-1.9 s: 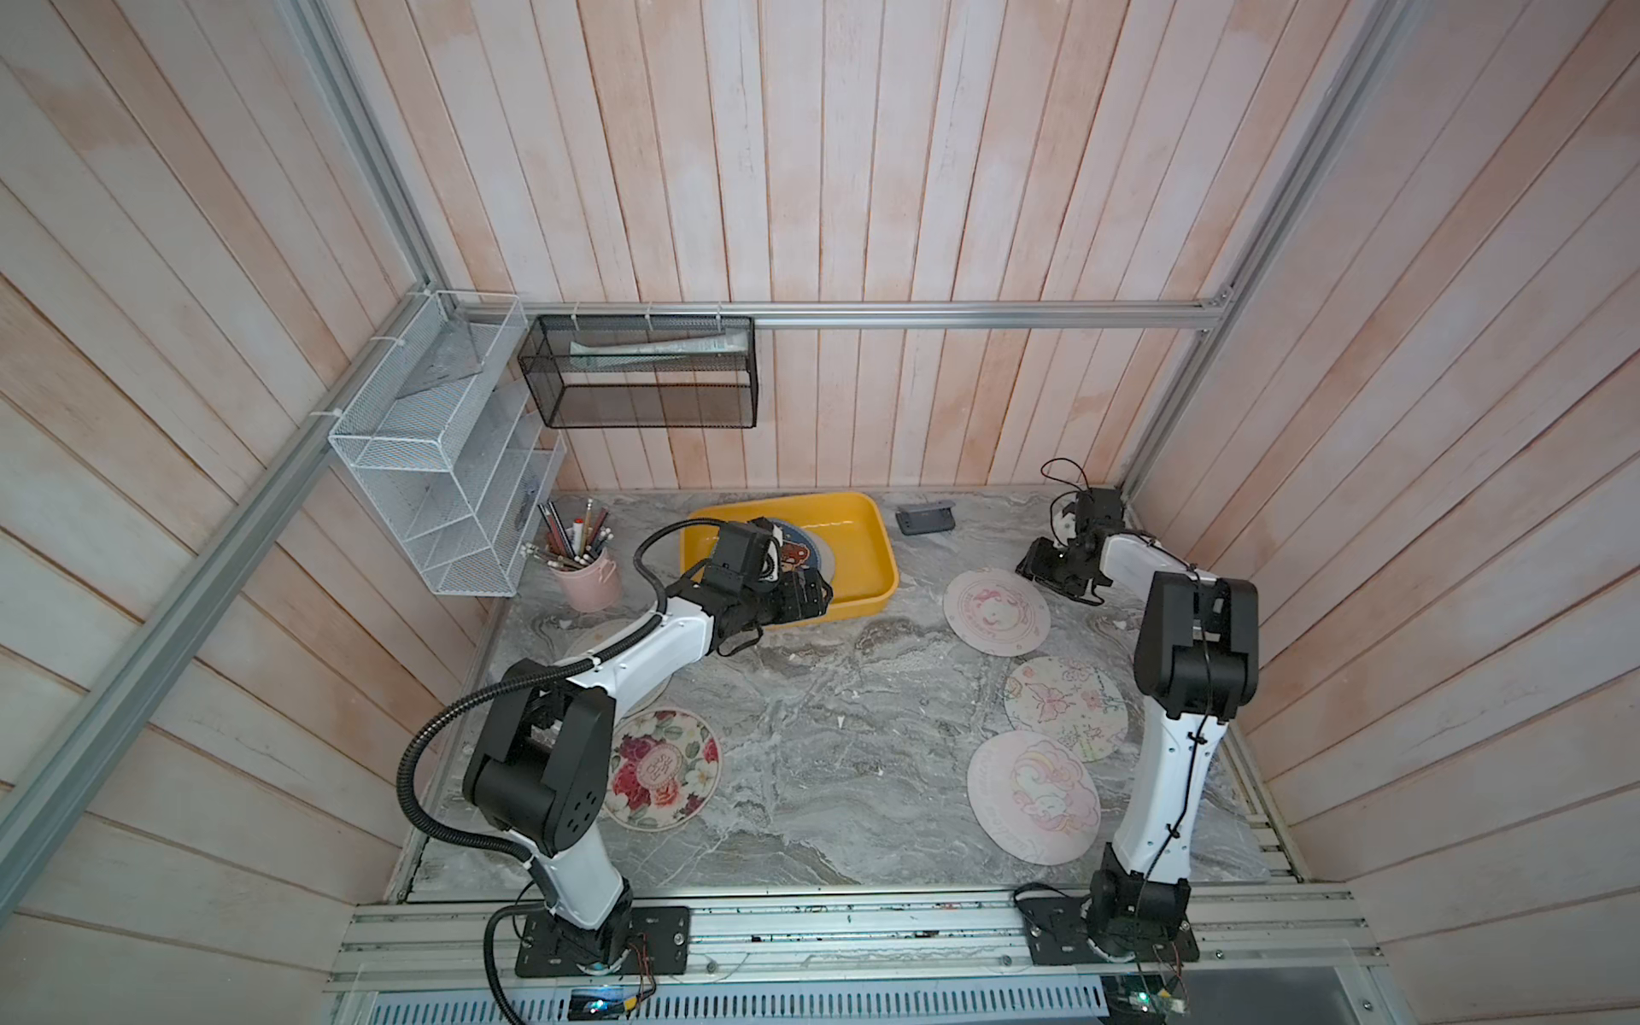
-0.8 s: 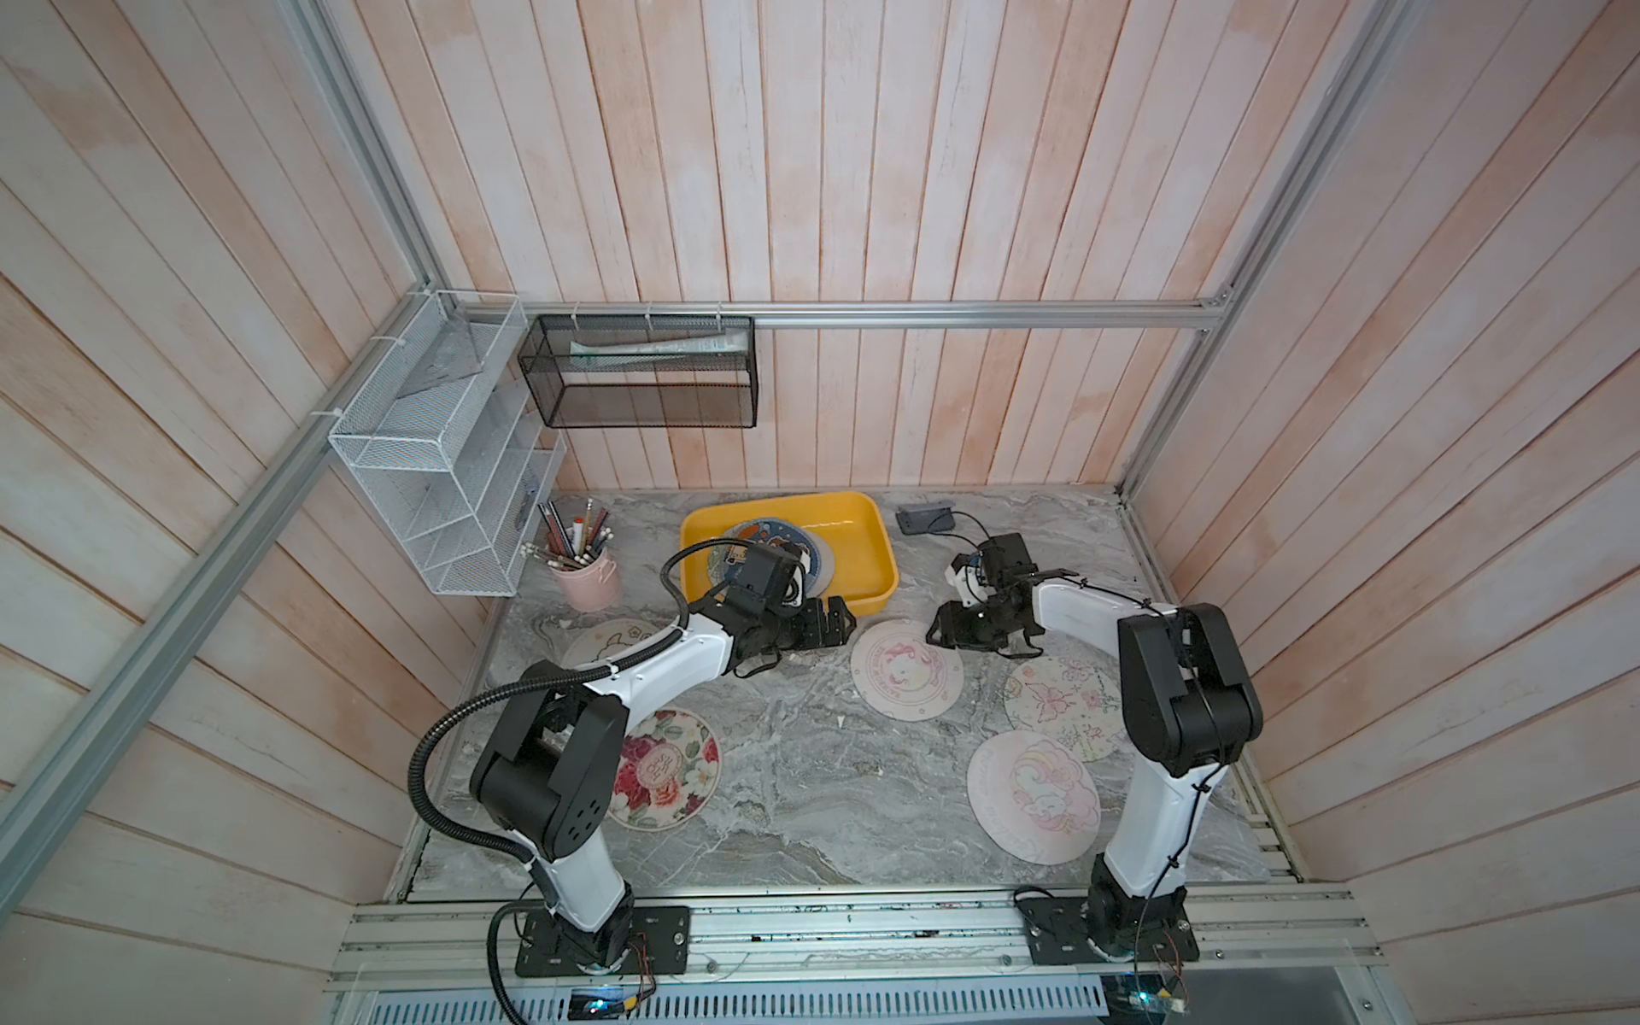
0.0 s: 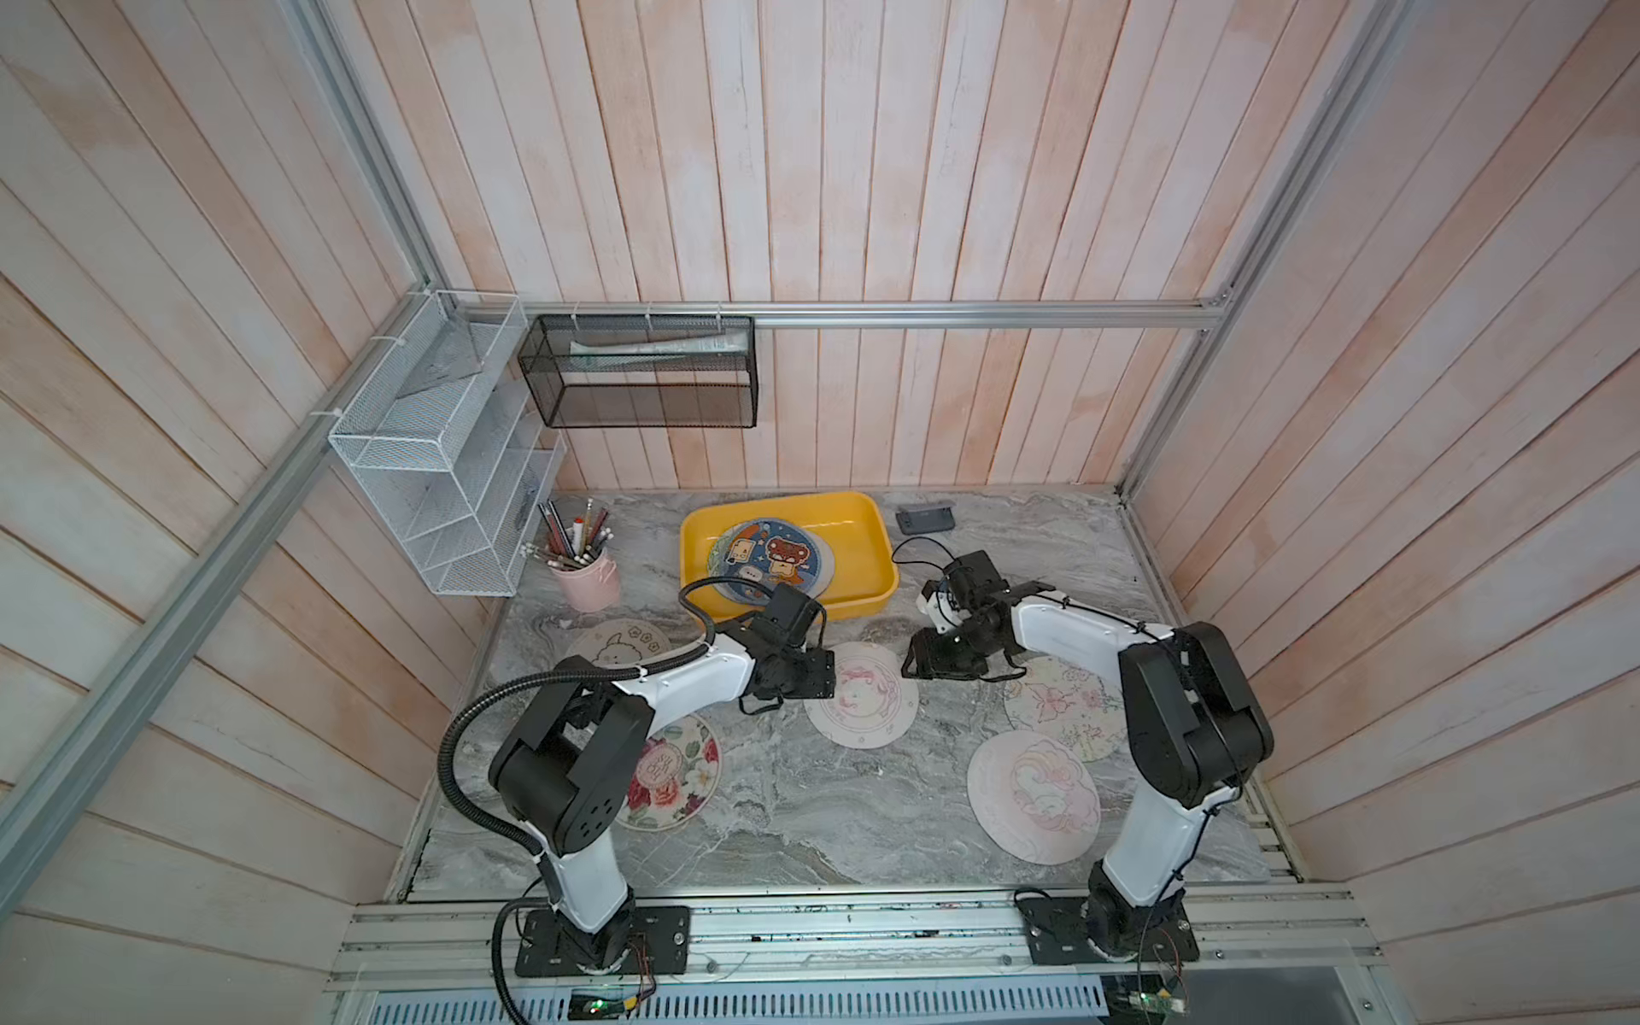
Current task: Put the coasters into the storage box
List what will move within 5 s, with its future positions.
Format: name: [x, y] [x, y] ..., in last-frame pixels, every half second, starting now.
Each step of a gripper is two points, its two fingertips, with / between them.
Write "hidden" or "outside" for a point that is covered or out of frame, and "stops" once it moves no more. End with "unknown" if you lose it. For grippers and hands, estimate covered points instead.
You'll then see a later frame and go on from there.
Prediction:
pink round coaster: [861, 694] [861, 694] [863, 694] [865, 694] [862, 674] [849, 608] [803, 546] [776, 550] [794, 564] stops
robot's left gripper: [791, 682]/[833, 681] [798, 694]/[826, 694] [805, 696]/[830, 695] [806, 696]/[829, 696] [805, 695]/[837, 694] [773, 693]/[821, 685] [762, 697]/[812, 687] [757, 701]/[808, 690] [757, 701]/[808, 690] [760, 695]/[812, 683] [774, 691]/[827, 681]
robot's right gripper: [903, 673]/[930, 674] [903, 680]/[930, 681] [895, 687]/[919, 688] [898, 688]/[912, 689] [903, 686]/[905, 686] [872, 600]/[874, 600] [812, 524]/[814, 524] [792, 553]/[794, 553] [824, 559]/[839, 560] [847, 575]/[873, 577] [960, 635]/[1000, 651]

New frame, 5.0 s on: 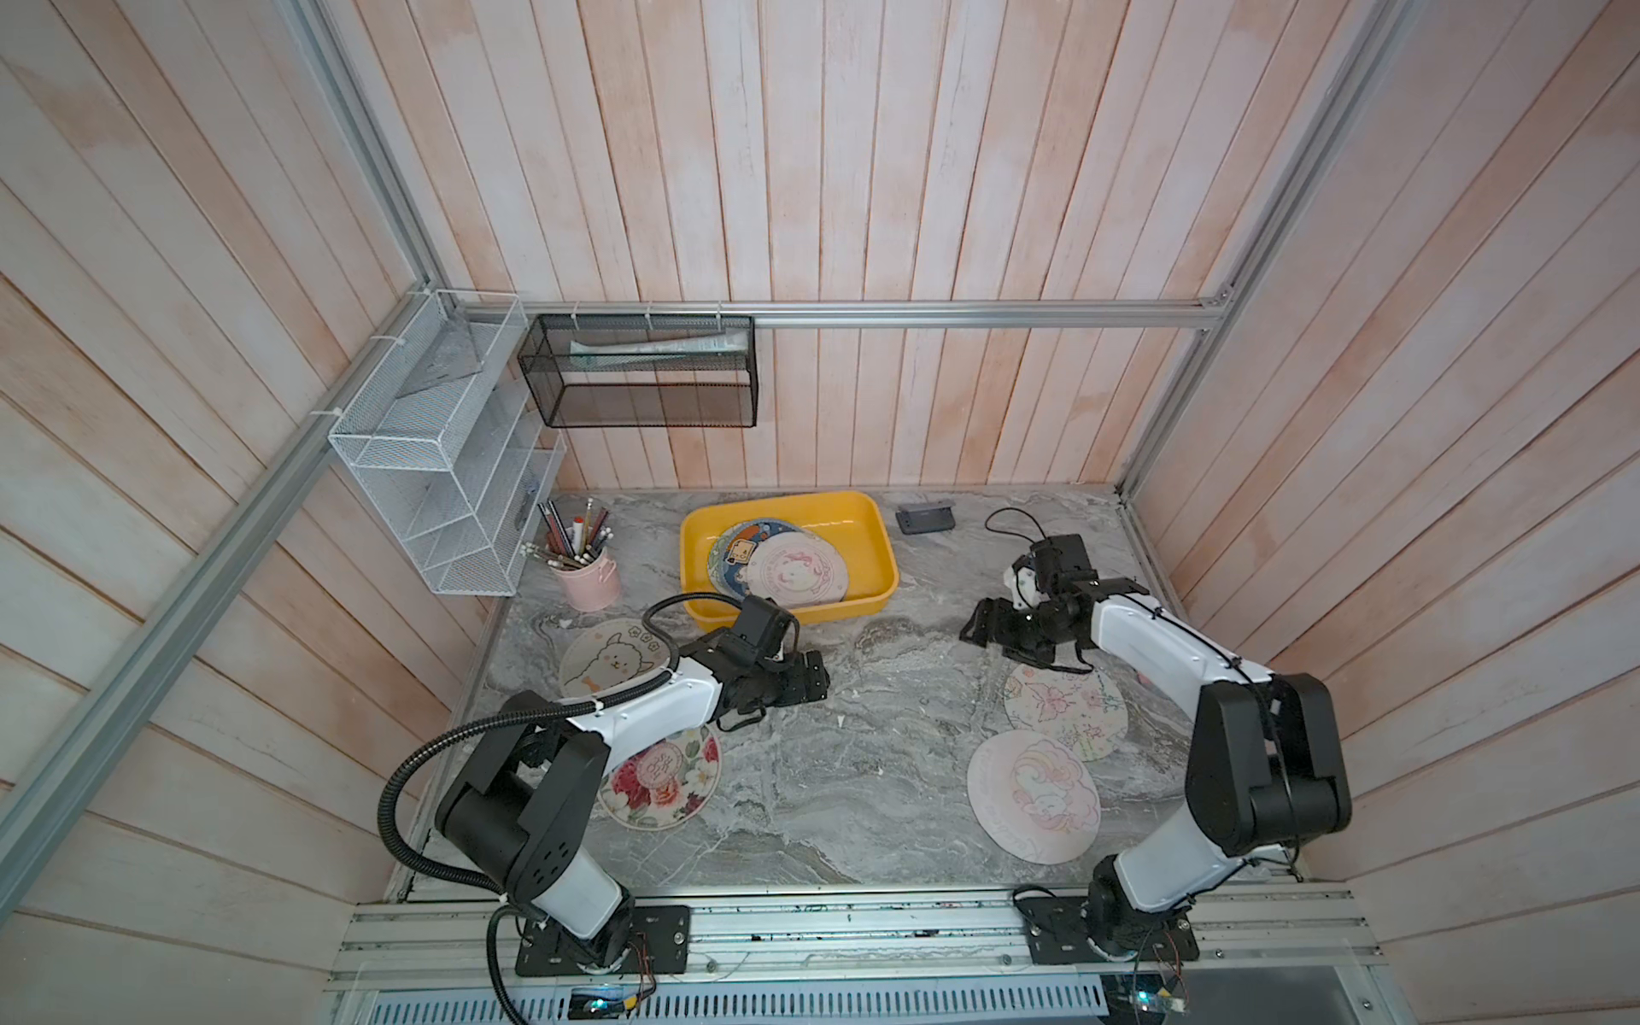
pale floral coaster: [1066, 707] [1066, 707] [1064, 707] [1042, 707] [976, 705] [966, 708] [930, 722] [901, 735] [891, 737] [853, 746] [848, 746]
robot's left gripper: [774, 691]/[827, 681] [780, 690]/[834, 680] [780, 691]/[834, 682] [780, 691]/[835, 682] [783, 690]/[837, 681] [783, 690]/[837, 681] [784, 689]/[839, 681] [784, 690]/[839, 681] [784, 690]/[839, 681] [777, 698]/[832, 690] [781, 739]/[818, 737]
robot's right gripper: [960, 635]/[1000, 651] [1050, 679]/[1107, 715] [1099, 705]/[1152, 751] [1059, 669]/[1106, 711] [979, 650]/[1025, 680] [990, 681]/[1040, 709] [913, 672]/[958, 695] [899, 677]/[949, 694] [900, 714]/[951, 728] [857, 719]/[906, 730] [876, 730]/[915, 736]

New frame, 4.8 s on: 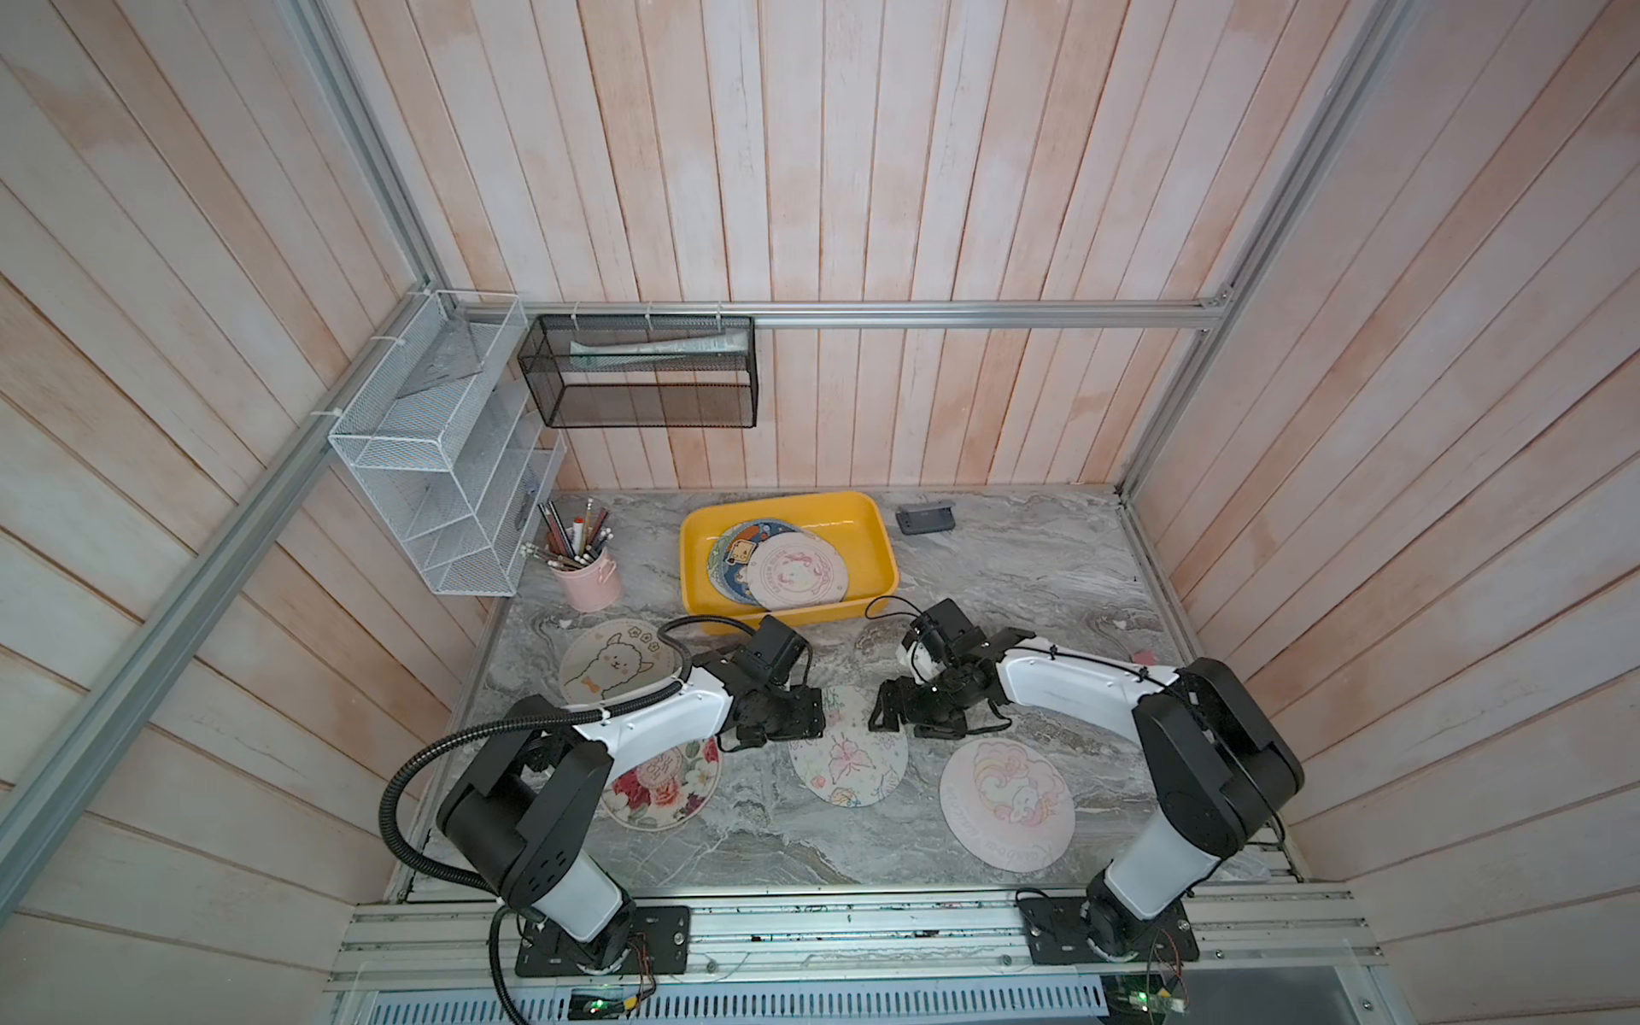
pale floral coaster: [848, 746] [848, 746] [848, 746] [851, 746] [848, 725] [843, 602] [774, 541] [792, 569] stops
robot's right gripper: [871, 727]/[914, 734] [881, 731]/[914, 737] [884, 734]/[906, 738] [890, 738]/[897, 740] [884, 708]/[885, 709] [845, 586]/[847, 587] [778, 525]/[779, 525] [825, 571]/[829, 572] [841, 564]/[871, 572] [934, 645]/[976, 661] [1009, 731]/[1064, 775]

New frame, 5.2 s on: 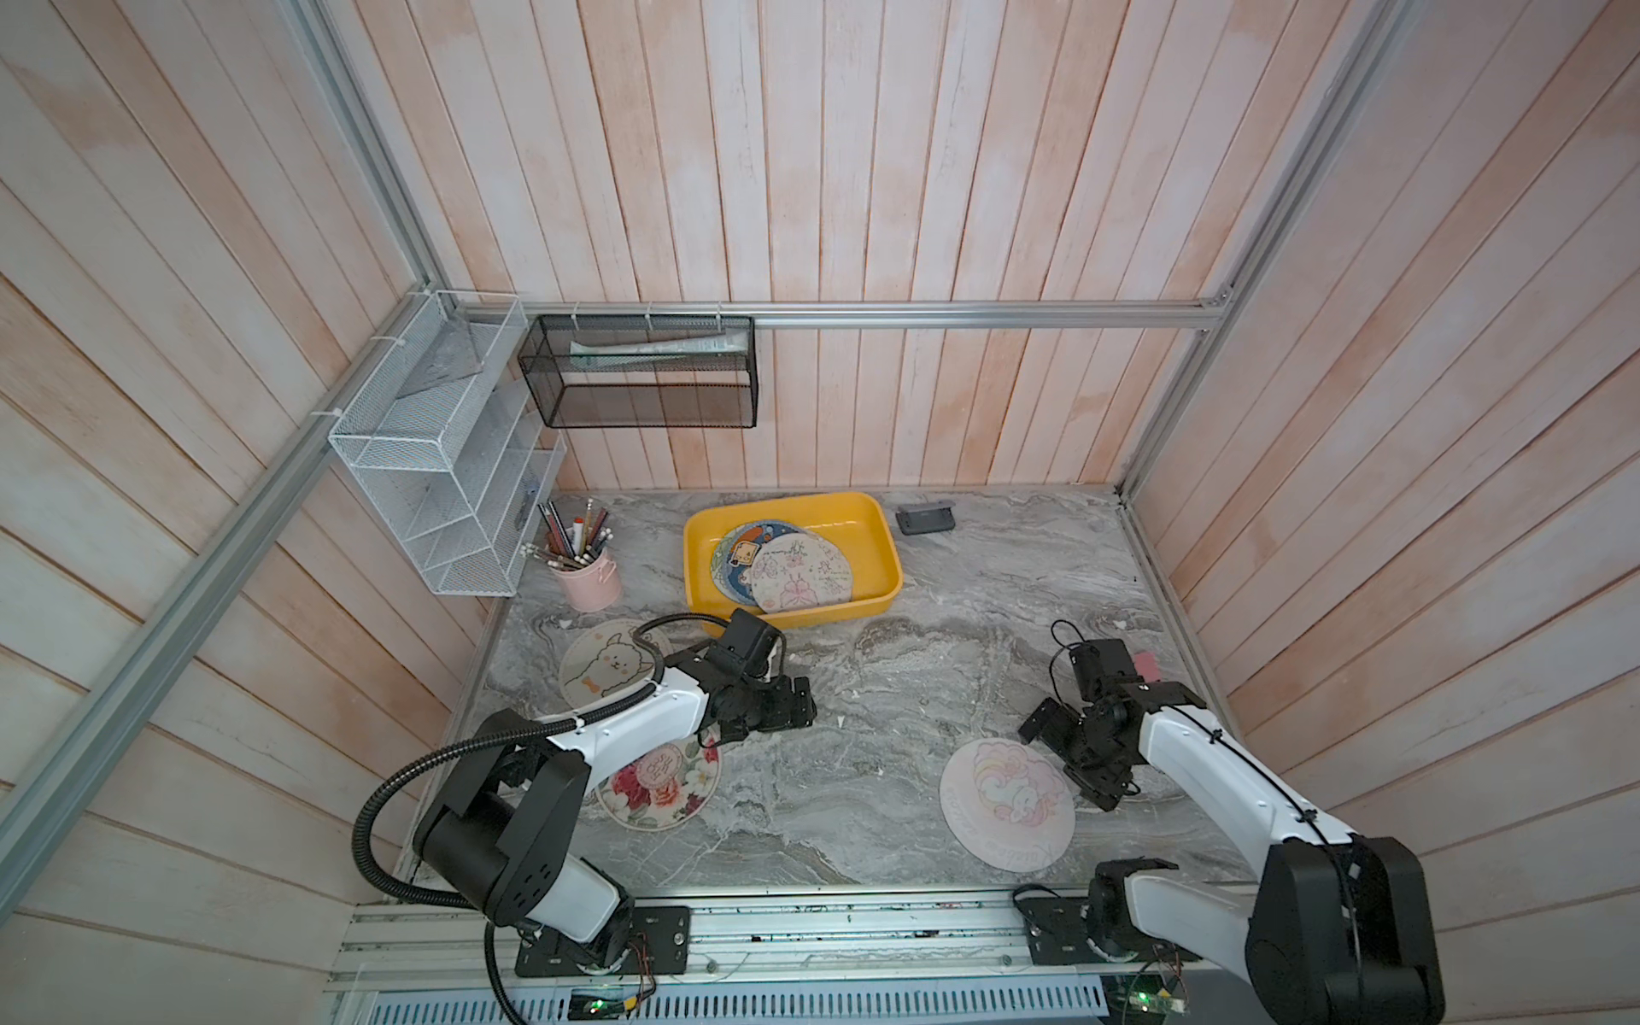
pink round coaster: [1007, 805] [1007, 805] [979, 795] [904, 769] [866, 753] [859, 753] [851, 752] stops
robot's left gripper: [760, 722]/[815, 713] [760, 722]/[815, 712] [760, 722]/[815, 713] [760, 722]/[815, 713] [769, 727]/[822, 719] [784, 741]/[831, 735] [780, 746]/[820, 742] [786, 746]/[819, 744] [786, 746]/[818, 744] [789, 748]/[813, 746] [801, 748]/[802, 748]
robot's right gripper: [1027, 742]/[1080, 791] [1043, 767]/[1092, 824] [1013, 759]/[1057, 817] [918, 729]/[955, 780] [889, 723]/[938, 755] [889, 739]/[932, 754] [870, 732]/[909, 742] [885, 742]/[910, 748] stops

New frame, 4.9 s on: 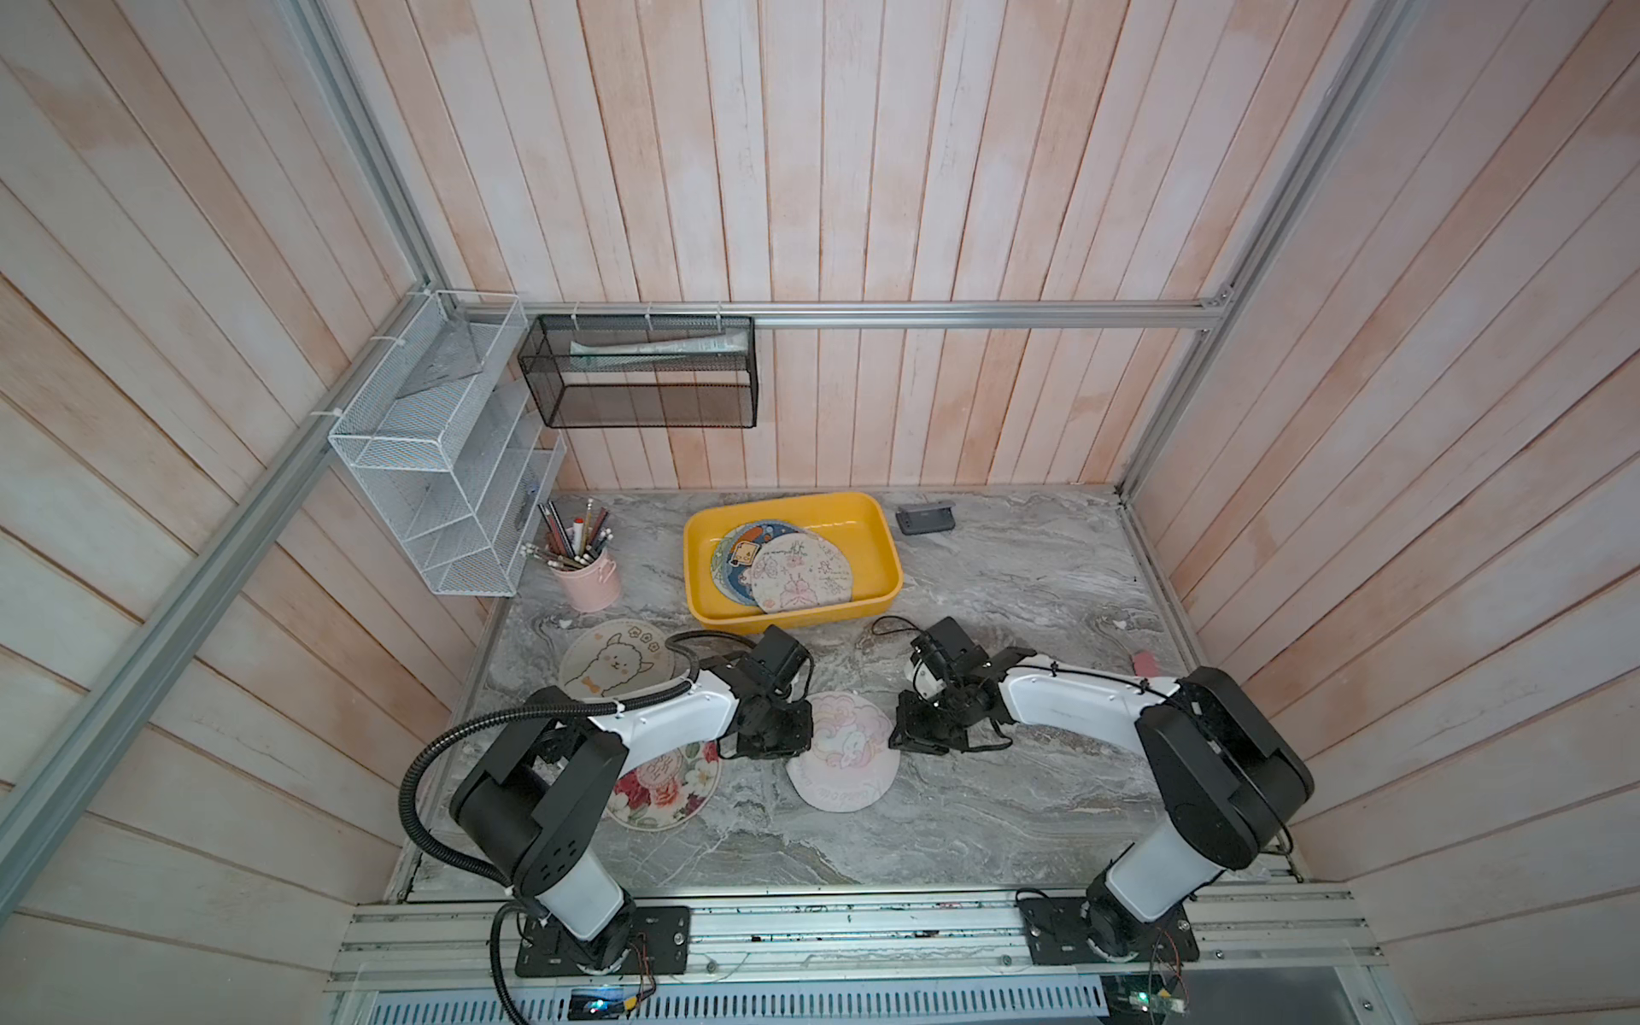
pink round coaster: [843, 751] [843, 715] [833, 593] [827, 542] [805, 553] [789, 569] stops
red rose patterned coaster: [656, 766] [656, 766] [656, 766] [656, 766] [656, 766] [656, 766] [656, 766] [656, 766] [656, 766] [669, 766] [709, 766]
robot's left gripper: [798, 748]/[804, 748] [814, 709]/[815, 709] [835, 595]/[837, 595] [845, 530]/[847, 530] [786, 548]/[790, 548] [743, 570]/[784, 564] [720, 600]/[764, 590] [655, 712]/[695, 690] [576, 753]/[606, 721] [580, 775]/[608, 737] [630, 763]/[662, 729]
robot's right gripper: [890, 744]/[900, 747] [881, 733]/[907, 741] [895, 720]/[924, 731] [902, 712]/[929, 725] [905, 716]/[933, 730] [905, 715]/[933, 730] [903, 710]/[932, 724] [900, 700]/[928, 711] stops

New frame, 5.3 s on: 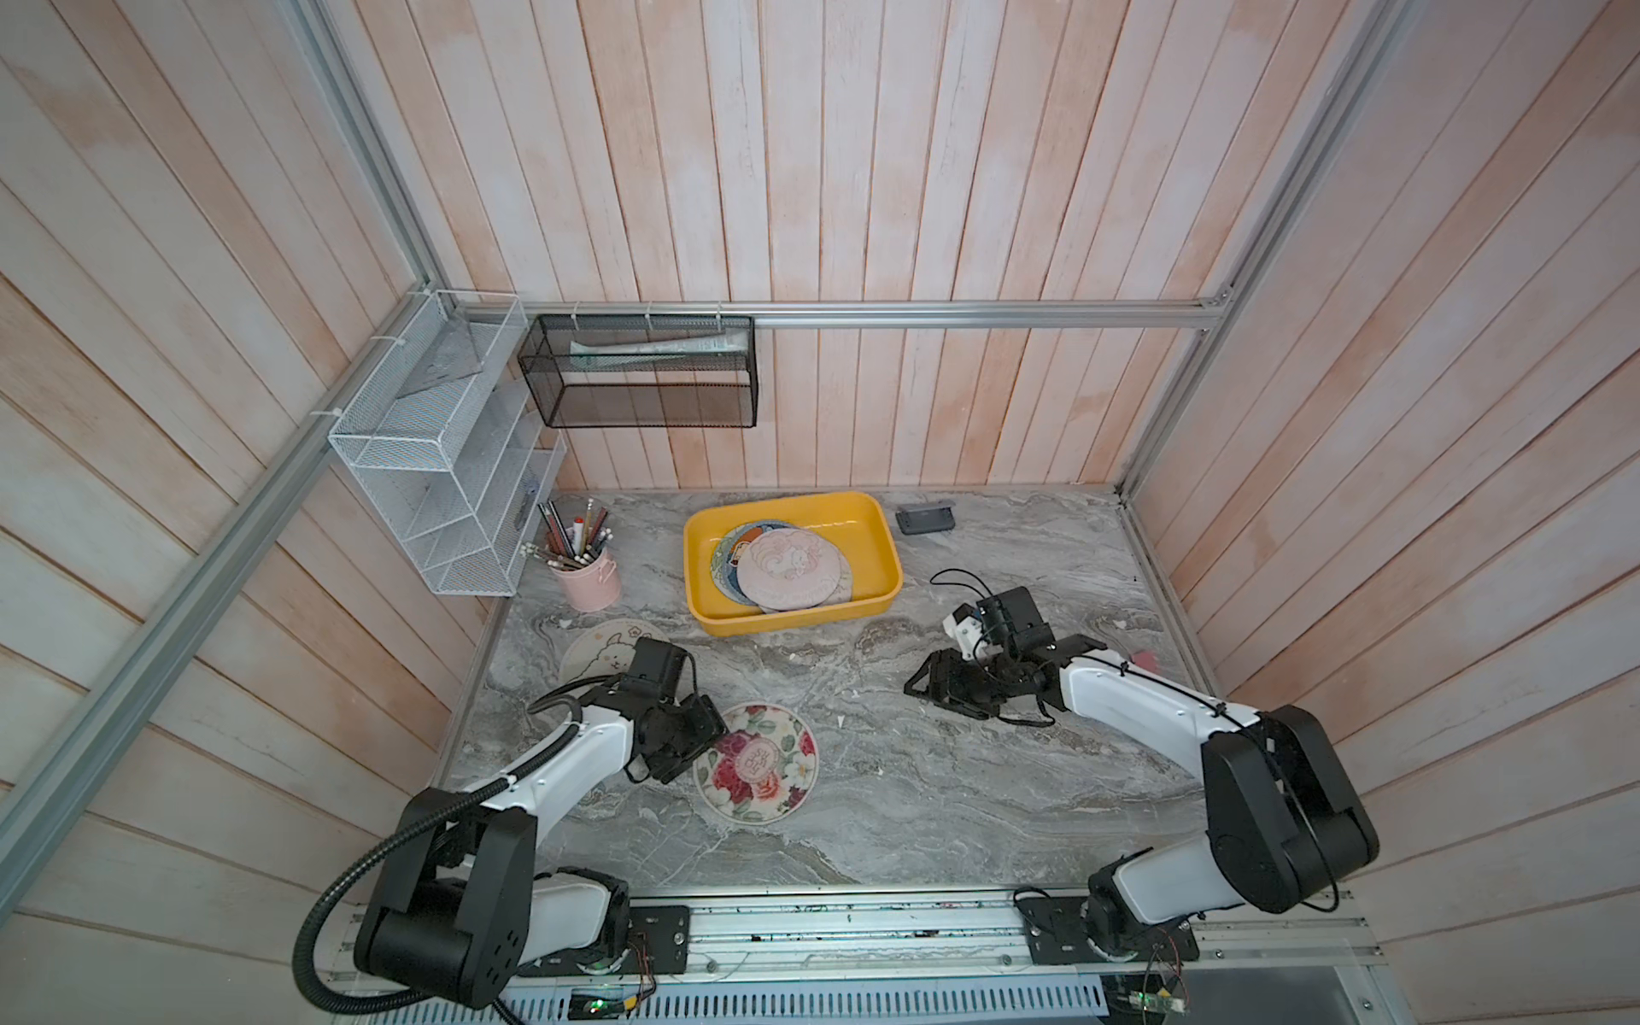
red rose patterned coaster: [756, 764] [803, 759] [818, 757] [824, 756] [825, 756] [825, 751] [825, 712] [807, 611] [755, 539] [771, 562] [784, 582]
robot's left gripper: [692, 761]/[727, 732] [738, 752]/[780, 737] [750, 760]/[790, 753] [762, 757]/[799, 751] [764, 757]/[800, 751] [764, 757]/[800, 751] [735, 752]/[783, 738] [711, 754]/[762, 733] [700, 755]/[754, 730] [695, 755]/[750, 729] [639, 729]/[693, 693]
robot's right gripper: [906, 689]/[934, 701] [893, 697]/[920, 708] [857, 735]/[886, 742] [855, 736]/[883, 741] [859, 737]/[881, 741] [867, 737]/[869, 737] [851, 688]/[853, 688] [808, 580]/[810, 581] [750, 511]/[752, 511] [803, 569]/[809, 571] [823, 552]/[847, 562]

